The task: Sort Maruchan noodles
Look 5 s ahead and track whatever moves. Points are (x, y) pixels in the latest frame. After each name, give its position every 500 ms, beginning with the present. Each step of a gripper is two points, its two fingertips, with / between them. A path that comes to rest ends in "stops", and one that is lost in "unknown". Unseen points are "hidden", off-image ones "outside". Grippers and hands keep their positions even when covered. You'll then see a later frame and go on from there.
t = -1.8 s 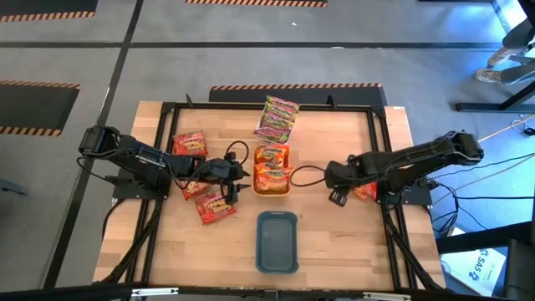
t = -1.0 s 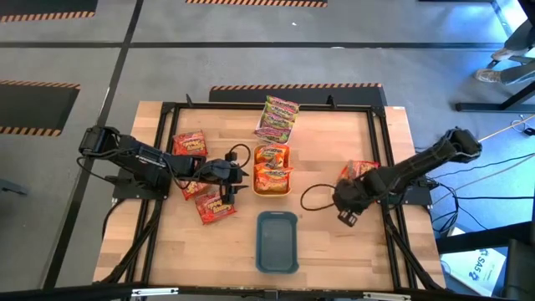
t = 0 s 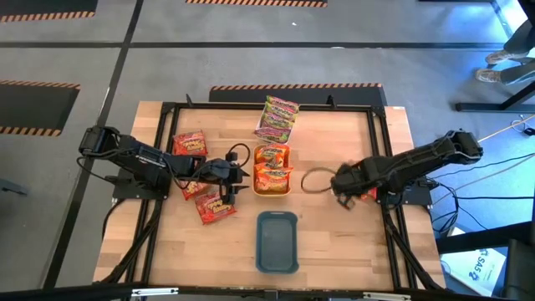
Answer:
orange noodle packet: (358, 181) (357, 181) (355, 180) (349, 184) (328, 196) (326, 197) (324, 198) (320, 193) (314, 186) (309, 179) (285, 173)
red noodle packet: (363, 174) (362, 173) (354, 156) stops
robot's right gripper: (354, 187)/(354, 187) (361, 196)/(361, 196) (358, 180)/(358, 180) (351, 186)/(351, 186) (330, 190)/(330, 190) (337, 195)/(345, 189) (328, 200)/(337, 194) (324, 200)/(329, 196) (322, 193)/(322, 192) (317, 180)/(317, 180) (289, 169)/(289, 169)

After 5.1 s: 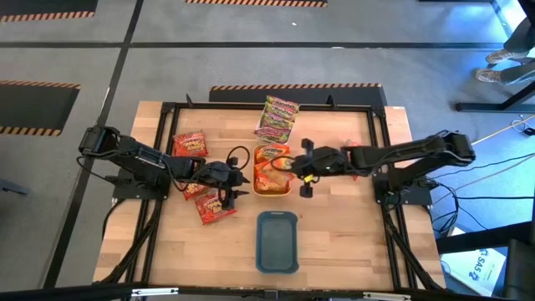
orange noodle packet: (279, 172) (273, 180) (272, 181) (271, 182) (271, 183) (268, 184) stops
robot's left gripper: (250, 183)/(250, 193) (250, 181)/(249, 191) (260, 177)/(260, 188) (261, 184)/(261, 193) (257, 182)/(257, 191) (254, 179)/(254, 188) (254, 178)/(255, 188) (250, 177)/(250, 187) (237, 164)/(240, 176) (213, 186)/(216, 196) (211, 192)/(214, 201)
robot's right gripper: (285, 169)/(285, 168) (280, 181)/(280, 181) (279, 185)/(279, 185) (276, 187)/(276, 186) (277, 189)/(277, 180) (269, 187)/(269, 186) (265, 194)/(265, 193) (266, 195)/(266, 189) (290, 200)/(289, 187) (301, 195)/(302, 183) (298, 196)/(299, 184)

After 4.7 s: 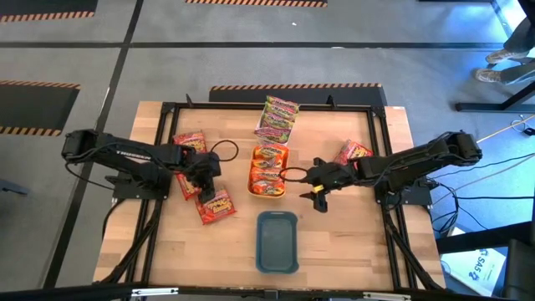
red noodle packet: (215, 207) (216, 210) (218, 214) (220, 213) (223, 197) (226, 181) (234, 164) (241, 148) (242, 136) stops
robot's left gripper: (212, 187)/(215, 196) (212, 194)/(216, 203) (218, 205)/(219, 209) (220, 204)/(220, 207) (222, 195)/(221, 199) (224, 168)/(223, 172) (229, 145)/(229, 150) (234, 135)/(235, 140) (232, 129)/(234, 133) stops
robot's right gripper: (300, 196)/(301, 183) (298, 196)/(298, 183) (298, 196)/(298, 183) (295, 195)/(296, 182) (290, 186)/(292, 174) (286, 178)/(294, 160) (283, 174)/(290, 159) (272, 175)/(278, 161) (265, 171)/(271, 157) (263, 160)/(270, 148) (251, 150)/(258, 136)

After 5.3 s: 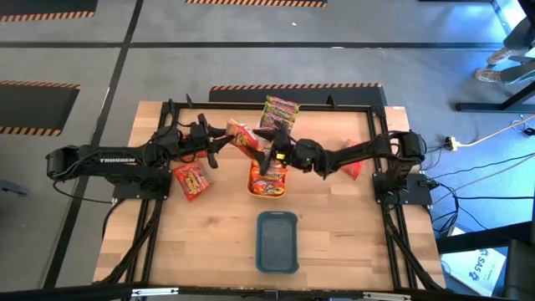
red noodle packet: (242, 138) (242, 138) (243, 137) (245, 144) (256, 170) (267, 202) (277, 221) (280, 216) (277, 210) (274, 211) (273, 211)
teal plastic container: (277, 242) (277, 242) (277, 242) (277, 242) (277, 242) (277, 242) (277, 241) (276, 234) (273, 226) stops
robot's left gripper: (233, 131)/(234, 135) (233, 131)/(234, 136) (233, 130)/(235, 137) (226, 135)/(228, 145) (221, 145)/(223, 154) (222, 149)/(223, 157) (220, 147)/(223, 156) (220, 147)/(223, 156) (220, 148)/(223, 157) stops
robot's right gripper: (245, 147)/(252, 133) (243, 144)/(249, 134) (244, 142)/(247, 138) (247, 148)/(249, 143) (264, 178)/(265, 172) (280, 210)/(278, 204) (284, 224)/(283, 219) (285, 221)/(284, 215) (280, 214)/(279, 202) (278, 203)/(278, 189) (294, 197)/(294, 184)

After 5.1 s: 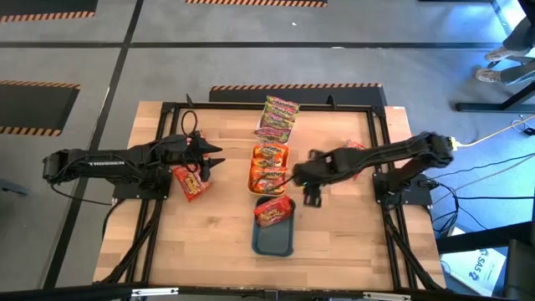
red noodle packet: (353, 159) (353, 159) (347, 161) (338, 164) (338, 166) (338, 166) (333, 163) (328, 176) stops
robot's left gripper: (223, 150)/(225, 159) (223, 150)/(226, 159) (224, 149)/(226, 158) (223, 149)/(226, 159) (224, 150)/(226, 159) (224, 151)/(226, 161) (224, 152)/(226, 161) (224, 152)/(226, 161) (227, 154)/(228, 164) (247, 151)/(247, 161) (288, 155)/(288, 165)
robot's right gripper: (302, 190)/(303, 177) (340, 163)/(349, 157) (331, 167)/(339, 161) (315, 182)/(319, 174) (334, 167)/(343, 163) (335, 170)/(348, 163) (329, 171)/(343, 160) (329, 180)/(332, 162) (326, 187)/(331, 168) (331, 188)/(342, 178) (331, 190)/(342, 181)

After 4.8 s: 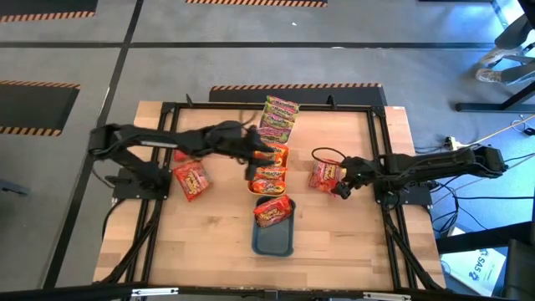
red noodle packet: (326, 176) (327, 176) (328, 176) (328, 175) (327, 174) (327, 172) (327, 172) (326, 173) (319, 176) (307, 180) (294, 189)
robot's left gripper: (273, 152)/(273, 162) (305, 161)/(305, 170) (318, 167)/(318, 176) (316, 170)/(317, 178) (316, 170)/(316, 178) (317, 172)/(318, 181) (319, 174)/(319, 183) (321, 167)/(321, 177) (298, 149)/(299, 160) (255, 166)/(256, 178) (241, 183)/(241, 194)
robot's right gripper: (331, 191)/(341, 181) (330, 187)/(341, 178) (330, 184)/(341, 176) (326, 184)/(337, 178) (323, 180)/(332, 176) (320, 176)/(327, 171) (323, 176)/(328, 173) (324, 175)/(326, 173) (323, 176)/(325, 173) (316, 172)/(317, 168) (294, 196)/(294, 190)

